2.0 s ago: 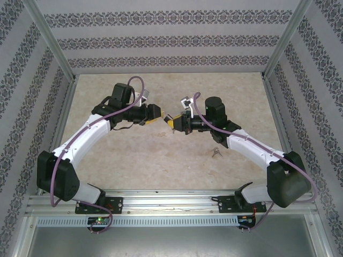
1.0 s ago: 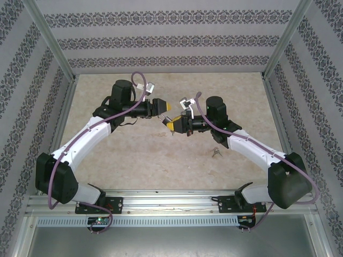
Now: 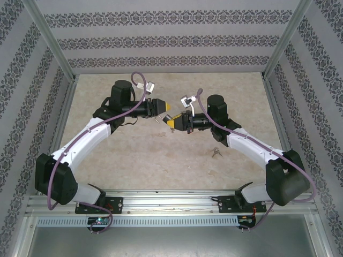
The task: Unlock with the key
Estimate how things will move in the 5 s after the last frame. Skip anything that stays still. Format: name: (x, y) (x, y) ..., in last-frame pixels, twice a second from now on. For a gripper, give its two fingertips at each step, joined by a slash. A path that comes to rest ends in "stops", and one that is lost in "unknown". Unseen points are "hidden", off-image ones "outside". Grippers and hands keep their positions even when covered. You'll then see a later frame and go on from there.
black padlock: (165, 118) (161, 120) (149, 121) (144, 122) (144, 124) (145, 125) (145, 125) hidden hidden hidden hidden
bunch of silver keys: (172, 128) (167, 130) (153, 129) (146, 128) (147, 131) (148, 132) (148, 132) hidden hidden hidden hidden
robot's left gripper: (166, 109)/(170, 108) (144, 108)/(150, 105) (140, 114)/(147, 110) (140, 115)/(146, 110) (140, 115)/(146, 110) (140, 115)/(146, 110) (144, 119)/(151, 112) (159, 130)/(167, 124) (170, 130)/(180, 127) stops
robot's right gripper: (168, 122)/(168, 122) (166, 122)/(166, 122) (148, 122)/(148, 122) (141, 121)/(142, 122) (143, 125)/(146, 128) (158, 128)/(161, 131) (175, 127)/(179, 129) (208, 132)/(214, 134) (217, 145)/(223, 147) (215, 148)/(222, 150) (215, 150)/(218, 150)

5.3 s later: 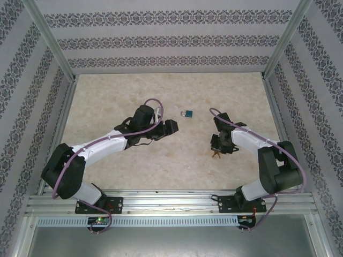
bunch of silver keys: (216, 154) (216, 154) (217, 152) (210, 146) (201, 139) (192, 132) (189, 130) (187, 131) (186, 126) (186, 118) (185, 116)
robot's left gripper: (169, 133)/(178, 129) (170, 132)/(179, 128) (170, 133)/(179, 129) (170, 133)/(179, 129) (172, 131)/(179, 128) (178, 127)/(185, 124) (183, 128)/(187, 126) (185, 126)/(185, 126) (179, 118)/(179, 118) (183, 111)/(183, 111) (184, 110)/(184, 110)
robot's right gripper: (215, 149)/(219, 150) (214, 149)/(220, 150) (217, 149)/(218, 150) (215, 146)/(215, 146) (208, 130)/(208, 130) (193, 131)/(193, 130) (189, 132)/(189, 132) (186, 132)/(190, 131) (190, 118)/(195, 118) (187, 115)/(189, 115) (186, 115)/(187, 115)

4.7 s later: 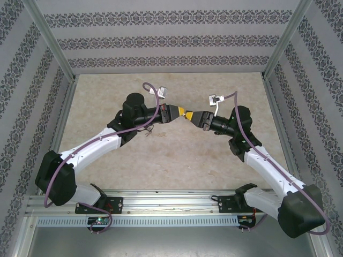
bunch of silver keys: (185, 115) (185, 117) (185, 117) (184, 117) (184, 117) (184, 117) (184, 118) (191, 120) (211, 124) (216, 128) (217, 130)
robot's left gripper: (183, 111)/(183, 111) (184, 110)/(184, 110) (183, 110)/(183, 110) (177, 109)/(179, 108) (179, 109)/(180, 109) (181, 109)/(181, 109) (180, 109)/(181, 109) (175, 109)/(181, 107) (178, 113)/(187, 109) (190, 102)/(201, 100) (189, 109)/(199, 107)
robot's right gripper: (186, 114)/(188, 114) (186, 115)/(187, 115) (186, 115)/(186, 115) (186, 117)/(186, 117) (186, 117)/(186, 117) (185, 117)/(185, 117) (185, 117)/(185, 117) (192, 115)/(192, 115) (212, 122)/(213, 122) (217, 128)/(218, 128) (220, 129)/(220, 129)

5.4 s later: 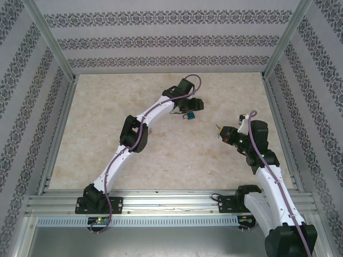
blue padlock: (189, 116) (191, 122) (191, 129) (191, 133) (190, 134) (189, 136) stops
robot's left gripper: (192, 110)/(201, 109) (196, 117)/(203, 117) (196, 125)/(200, 125) (193, 129)/(198, 130) (195, 130)/(200, 130) (194, 133)/(198, 134) (194, 135)/(198, 136) (185, 131)/(194, 130) (184, 138)/(193, 135) (184, 138)/(193, 135) (184, 135)/(194, 133)

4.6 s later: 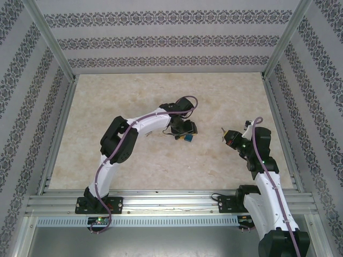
bunch of silver keys: (223, 134) (224, 134) (224, 134) (224, 134) (224, 134) (224, 134) (225, 134) (225, 135) (225, 135) (217, 135) (208, 135)
blue padlock: (187, 137) (187, 137) (188, 137) (188, 138) (188, 138) (188, 138) (188, 138) (188, 138) (188, 138) (179, 133) (168, 126)
robot's left gripper: (184, 137)/(194, 134) (185, 134)/(195, 132) (185, 132)/(195, 130) (185, 125)/(196, 127) (183, 132)/(193, 137) (185, 137)/(193, 143) (184, 135)/(193, 142) (183, 136)/(191, 142) (185, 137)/(191, 140) (185, 137)/(190, 140) (170, 126)/(176, 127)
robot's right gripper: (225, 133)/(226, 133) (226, 133)/(226, 133) (226, 133)/(226, 133) (226, 133)/(226, 134) (226, 133)/(226, 134) (226, 133)/(226, 133) (226, 134)/(227, 134) (226, 134)/(226, 134) (226, 134)/(226, 134) (225, 134)/(225, 134) (212, 133)/(212, 133)

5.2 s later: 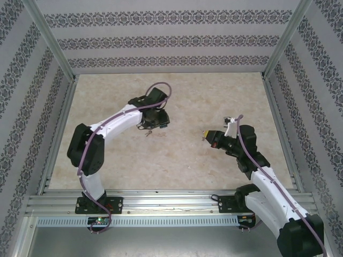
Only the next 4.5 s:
bunch of silver keys: (204, 135) (186, 136) (182, 131) (180, 129) (178, 127) stops
blue padlock: (163, 124) (168, 123) (170, 119) (170, 119) (171, 119) stops
robot's left gripper: (161, 124)/(166, 123) (167, 124)/(170, 120) (169, 121)/(172, 116) (170, 122)/(173, 117) (170, 121)/(173, 117) stops
robot's right gripper: (205, 133)/(205, 133) (187, 134)/(188, 135) (183, 131)/(183, 131) (179, 127)/(179, 127) stops

